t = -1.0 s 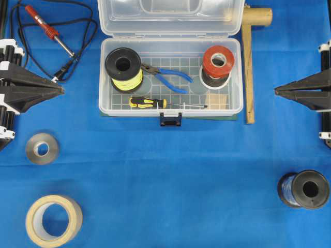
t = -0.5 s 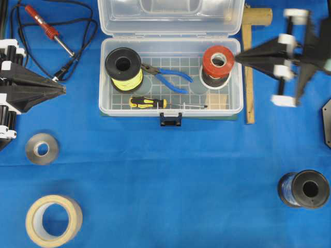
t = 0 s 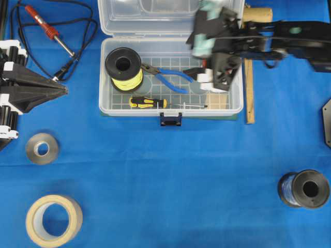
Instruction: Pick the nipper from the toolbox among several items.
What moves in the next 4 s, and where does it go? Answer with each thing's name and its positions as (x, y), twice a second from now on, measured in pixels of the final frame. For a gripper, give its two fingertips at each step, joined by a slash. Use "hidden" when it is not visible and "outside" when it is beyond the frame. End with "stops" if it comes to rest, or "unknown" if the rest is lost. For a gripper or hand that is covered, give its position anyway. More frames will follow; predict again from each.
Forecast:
blue-handled nipper: (165, 77) (165, 77) (165, 76) (165, 75) (167, 50) (167, 113) (167, 163) stops
robot's right gripper: (183, 74)/(191, 41) (173, 81)/(179, 55) (171, 75)/(172, 68) (172, 72)/(173, 65) (178, 47)/(180, 38) (175, 131)/(175, 122) (171, 162)/(171, 154) (175, 169)/(177, 138) (193, 140)/(194, 102)

